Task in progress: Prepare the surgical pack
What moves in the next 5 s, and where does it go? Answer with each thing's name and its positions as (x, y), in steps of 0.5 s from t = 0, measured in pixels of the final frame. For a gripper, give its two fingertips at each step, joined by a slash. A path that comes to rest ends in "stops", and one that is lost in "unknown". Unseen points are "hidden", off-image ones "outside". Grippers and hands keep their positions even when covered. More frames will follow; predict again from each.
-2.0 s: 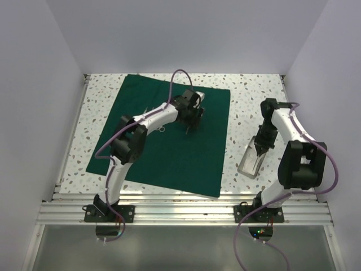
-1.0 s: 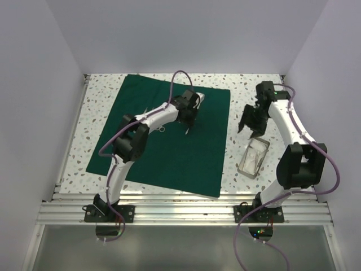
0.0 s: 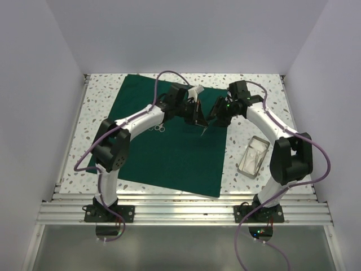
slim steel scalpel handle: (206, 127) (213, 134) (248, 153) (257, 161) stops
robot's left gripper: (208, 125)/(208, 125) (196, 121)/(203, 121) (162, 107)/(171, 109) (144, 106)/(154, 107) (142, 108)/(148, 109) (142, 113)/(145, 113) (144, 114)/(144, 114) (145, 109)/(145, 109) (139, 118)/(144, 119) (140, 122)/(144, 122) (142, 122)/(143, 122)
robot's right gripper: (205, 120)/(211, 124) (213, 129)/(213, 129) (253, 150)/(253, 150) (254, 158)/(262, 160) (251, 150)/(260, 153) (249, 147)/(258, 150) (247, 142)/(256, 145) (222, 128)/(230, 131) (220, 130)/(228, 133) (221, 132)/(229, 135) (221, 133)/(229, 136)

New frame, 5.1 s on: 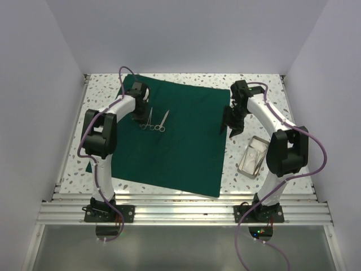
steel tweezers: (142, 117) (143, 115) (153, 112) (168, 118) (174, 124) (244, 142) (254, 160) (255, 162) stops
robot's left gripper: (142, 122)/(143, 122) (142, 120)/(143, 120) (153, 119)/(154, 119) (167, 124)/(168, 124) (167, 122)/(172, 122) (150, 118)/(159, 117) (146, 114)/(157, 114) (146, 115)/(155, 116) (150, 114)/(154, 114) (152, 114)/(152, 114) (154, 112)/(154, 112)
robot's right gripper: (221, 134)/(229, 136) (211, 129)/(219, 132) (178, 116)/(186, 122) (166, 111)/(172, 116) (173, 120)/(173, 120) (247, 139)/(247, 139) (255, 160)/(255, 160) (252, 154)/(258, 155) (253, 142)/(259, 144) (246, 136)/(252, 138) (205, 121)/(213, 125)

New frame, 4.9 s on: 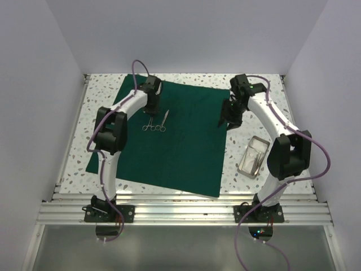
ring-handled steel forceps: (151, 121) (157, 124) (160, 125) (160, 125) (160, 125) (160, 125) (160, 125) (160, 125) (160, 124) (166, 122) (170, 122)
robot's left gripper: (153, 114)/(153, 114) (160, 112)/(160, 112) (157, 115)/(163, 115) (156, 119)/(162, 119) (153, 125)/(158, 126) (150, 126)/(153, 126) (149, 129)/(152, 129) (149, 132)/(151, 132) (151, 129)/(151, 129) (158, 121)/(158, 121) (164, 122)/(164, 122)
robot's right gripper: (219, 126)/(227, 129) (188, 116)/(195, 121) (180, 115)/(187, 120) (189, 122)/(196, 126) (191, 122)/(199, 127) (191, 124)/(199, 129) (191, 125)/(199, 130) (191, 125)/(199, 130) (191, 125)/(199, 130) (179, 114)/(187, 121) (169, 115)/(176, 121)

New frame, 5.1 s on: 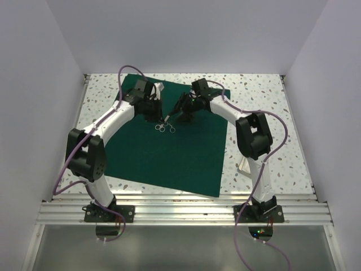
ring-handled steel forceps: (170, 122) (188, 129) (240, 151) (253, 160) (250, 159) stops
steel scissors: (165, 123) (165, 123) (165, 123) (165, 123) (165, 123) (165, 122) (164, 122) (166, 122) (171, 121) (173, 123) (190, 130)
robot's left gripper: (164, 122)/(164, 122) (161, 121)/(170, 121) (162, 122)/(170, 123) (160, 117)/(170, 120) (162, 115)/(172, 117) (163, 118)/(169, 120) (166, 118)/(167, 118) (168, 118)/(168, 118) (173, 119)/(173, 119) (176, 120)/(176, 120) (178, 120)/(180, 120)
robot's right gripper: (169, 115)/(175, 120) (184, 124)/(184, 125) (249, 140)/(250, 140) (254, 157)/(255, 157) (251, 154)/(255, 155) (251, 141)/(259, 145) (247, 138)/(255, 141) (213, 124)/(222, 129) (180, 115)/(188, 122) (174, 113)/(181, 118) (177, 120)/(178, 120)

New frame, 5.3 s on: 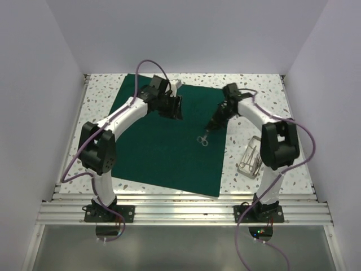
steel tray: (253, 157) (253, 157) (253, 157) (253, 157) (252, 157) (245, 149) (225, 132) (177, 128) (165, 130) stops
steel tweezers: (258, 164) (258, 164) (258, 164) (258, 164) (257, 164) (250, 156) (228, 138) (179, 135) (166, 136) stops
slim steel scalpel handle: (257, 161) (257, 161) (257, 161) (257, 161) (256, 161) (249, 154) (227, 136) (178, 133) (166, 134) stops
steel tweezers: (255, 163) (255, 163) (255, 163) (255, 163) (254, 163) (247, 155) (224, 137) (176, 133) (164, 135) stops
ring-handled steel forceps: (249, 160) (249, 160) (249, 160) (249, 160) (248, 159) (241, 151) (221, 133) (173, 130) (162, 131) stops
steel scissors: (206, 135) (253, 154) (254, 158) (252, 160) (251, 160) (245, 152) (224, 134) (176, 131) (164, 132) stops
robot's left gripper: (174, 117)/(182, 118) (158, 122)/(167, 123) (150, 123)/(159, 124) (150, 124)/(159, 124) (147, 123)/(156, 124) (142, 123)/(151, 123) (133, 122)/(143, 121) (127, 117)/(137, 115) (128, 117)/(138, 115) (137, 117)/(138, 116) (140, 124)/(140, 124)
robot's right gripper: (207, 128)/(208, 129) (258, 146)/(259, 147) (255, 152)/(258, 153) (261, 153)/(267, 155) (263, 154)/(264, 155) (263, 153)/(263, 153) (237, 130)/(237, 130) (188, 130)/(188, 130) (175, 132)/(176, 134) (187, 114)/(197, 119) (203, 112)/(203, 112)

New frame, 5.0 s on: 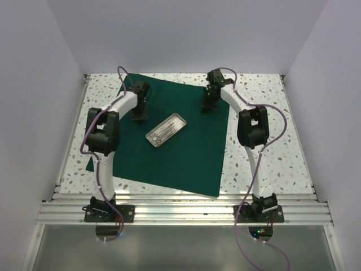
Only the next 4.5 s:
green surgical drape: (166, 133) (177, 132) (178, 132) (178, 132) (178, 132) (177, 129) (177, 127) (176, 121) (176, 118) (175, 114)
steel tray: (166, 130) (176, 129) (177, 129) (177, 129) (177, 129) (177, 129) (177, 129) hidden hidden hidden
steel tweezers: (166, 135) (174, 134) (174, 134) (174, 134) (174, 134) hidden hidden hidden hidden hidden
slim steel scalpel handle: (166, 134) (175, 133) (175, 133) (175, 133) (175, 133) hidden hidden hidden hidden hidden
steel tweezers: (164, 134) (173, 132) (173, 132) (173, 132) (173, 132) hidden hidden hidden hidden hidden
ring-handled steel forceps: (162, 130) (172, 128) (173, 128) (173, 128) (173, 128) hidden hidden hidden hidden hidden
steel scissors: (164, 132) (174, 130) (174, 130) (174, 130) (174, 130) hidden hidden hidden hidden hidden
robot's left gripper: (140, 124)/(140, 124) (156, 114)/(157, 114) (147, 114)/(153, 113) (132, 114)/(140, 112) (131, 120)/(139, 117) (129, 122)/(138, 119) (125, 121)/(134, 118) (124, 113)/(132, 110) (131, 114)/(138, 112) (132, 113)/(139, 111)
robot's right gripper: (202, 111)/(202, 111) (225, 132)/(225, 132) (222, 128)/(233, 131) (195, 190)/(205, 184) (185, 212)/(192, 204) (187, 209)/(191, 205) (176, 176)/(176, 176) (176, 111)/(176, 111) (174, 100)/(174, 100) (176, 93)/(176, 93)

